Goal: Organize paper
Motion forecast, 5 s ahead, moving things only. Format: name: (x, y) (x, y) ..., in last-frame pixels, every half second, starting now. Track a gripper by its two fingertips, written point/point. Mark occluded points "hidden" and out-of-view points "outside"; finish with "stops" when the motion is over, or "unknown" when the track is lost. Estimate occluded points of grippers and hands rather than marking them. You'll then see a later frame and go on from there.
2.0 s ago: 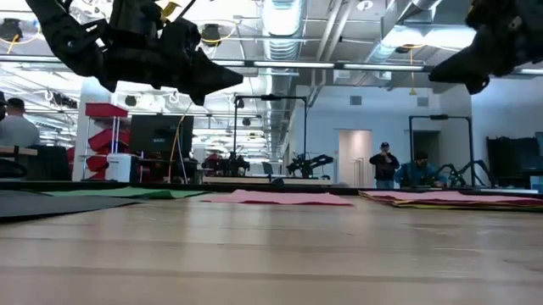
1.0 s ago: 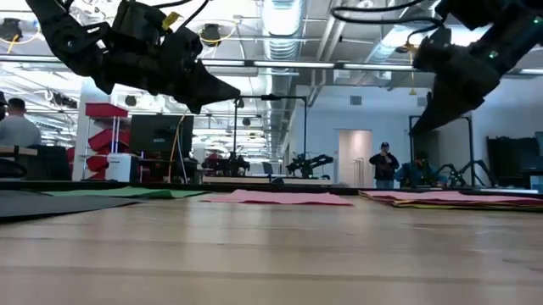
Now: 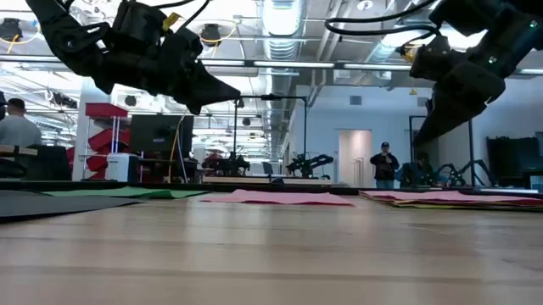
left gripper: (240, 95)/(240, 91) (239, 95)/(239, 92) (239, 96)/(239, 92) (239, 96)/(239, 92) (238, 99)/(238, 96) (236, 105)/(236, 101) (236, 106)/(236, 103) stops
right gripper: (414, 146)/(411, 142) (433, 164)/(428, 160) (446, 186)/(440, 181) (449, 205)/(441, 197) (438, 198)/(431, 192) (434, 199)/(427, 193) (434, 202)/(427, 195) (436, 208)/(427, 202) (439, 201)/(434, 196) (429, 177)/(424, 172) (429, 177)/(422, 172)

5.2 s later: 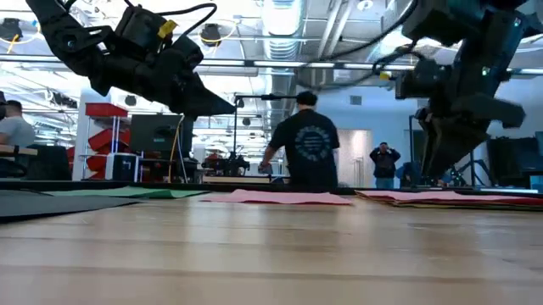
pink paper sheet: (446, 196) (446, 197) (442, 195) (420, 186) (376, 185) (373, 197) stops
left gripper: (235, 111)/(235, 108) (234, 113)/(234, 109) (234, 112)/(234, 109) (235, 106)/(235, 103) (238, 103)/(238, 99) (235, 112)/(235, 108) (235, 113)/(235, 109) (270, 131)/(272, 128) (240, 160)/(332, 160) (282, 202)/(359, 198) (305, 209)/(369, 200)
right gripper: (430, 180)/(423, 175) (440, 208)/(428, 200) (421, 196)/(416, 192) (386, 171)/(382, 167) (324, 164)/(320, 161) (297, 174)/(291, 171) (354, 157)/(347, 153) (387, 132)/(384, 128) (406, 119)/(403, 114) (407, 129)/(404, 125) (406, 129)/(403, 125)

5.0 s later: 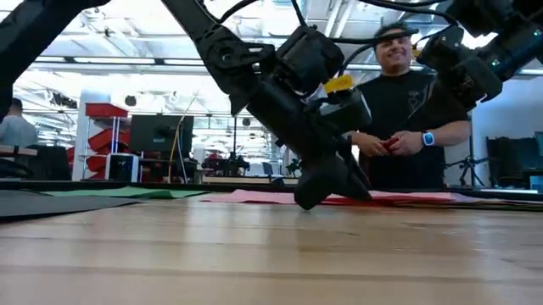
pink paper sheet: (373, 197) (372, 197) (348, 197) (325, 196) (308, 178) (268, 179) (257, 183) (255, 185) (252, 186) (250, 191) (249, 196)
pink paper sheet: (276, 198) (276, 198) (264, 198) (252, 197) (244, 197) stops
left gripper: (305, 209)/(369, 200) (301, 211)/(367, 202) (301, 207)/(342, 201) (301, 204)/(316, 201) (300, 164)/(304, 161) (253, 168)/(258, 163) (238, 176)/(244, 173) (240, 177)/(245, 174) (243, 177)/(248, 173) stops
right gripper: (406, 129)/(403, 125) (405, 129)/(401, 125) (405, 129)/(402, 126) (405, 130)/(402, 126) (406, 131)/(402, 127) (406, 134)/(403, 130) (374, 162)/(370, 158) (347, 184)/(344, 180) (329, 199)/(326, 196) (327, 194)/(323, 191) (323, 192)/(319, 188)

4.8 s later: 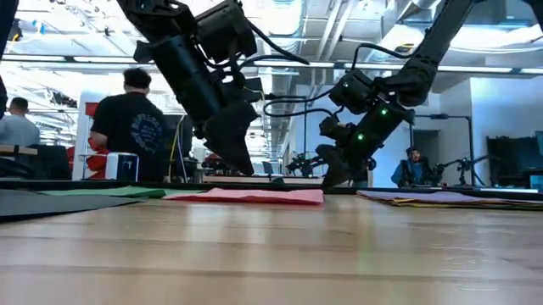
pink paper sheet: (249, 196) (249, 196) (249, 196) (252, 196) (263, 196) (274, 197) stops
pink paper sheet: (243, 197) (243, 198) (243, 198) (248, 198) (261, 199) (272, 200) stops
left gripper: (247, 176)/(252, 173) (244, 178)/(249, 175) (238, 181)/(242, 178) (235, 181)/(240, 178) (233, 189)/(238, 185) (237, 191)/(242, 188) (265, 168)/(270, 164) (280, 157)/(285, 153) (274, 164)/(278, 160) stops
right gripper: (325, 189)/(322, 186) (320, 197)/(316, 192) (312, 169)/(309, 166) (303, 193)/(299, 189) (307, 183)/(303, 180) (322, 170)/(318, 166) (370, 170)/(367, 166) (399, 180)/(395, 175) (400, 206)/(394, 199) (406, 194)/(401, 188) (408, 187)/(403, 182)

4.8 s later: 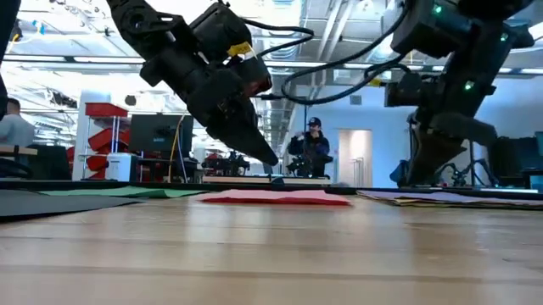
purple paper sheet: (440, 197) (440, 197) (440, 197) (440, 197) (442, 198) (455, 195) (468, 193) (491, 201) (504, 209) (510, 215) (513, 217)
left gripper: (273, 166)/(277, 162) (272, 167)/(276, 162) (271, 168)/(275, 164) (268, 172)/(273, 167) (261, 180)/(265, 176) (261, 180)/(265, 176) (261, 180)/(266, 175) (268, 173)/(272, 169) stops
right gripper: (410, 186)/(405, 181) (406, 188)/(400, 183) (408, 196)/(401, 190) (413, 206)/(405, 199) (420, 206)/(410, 202) (448, 197)/(440, 193) (476, 189)/(469, 185) outside outside outside outside

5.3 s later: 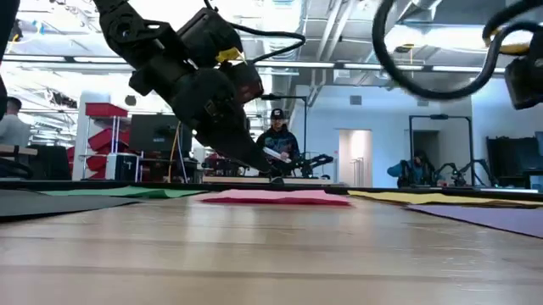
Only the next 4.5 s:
purple paper sheet: (514, 218) (527, 218) (536, 218) stops
left gripper: (267, 172)/(271, 168) (266, 173)/(270, 169) (266, 174)/(270, 170) (268, 165)/(272, 161) (278, 117)/(280, 112) (269, 124)/(271, 119) (260, 144)/(262, 139) (258, 150)/(259, 145) (257, 152)/(258, 147) (255, 159)/(257, 153)
right gripper: outside outside outside outside (487, 150)/(482, 144) (453, 179)/(448, 173) (438, 197)/(431, 190) (439, 204)/(433, 197) (433, 201)/(427, 195) (429, 206)/(423, 200)

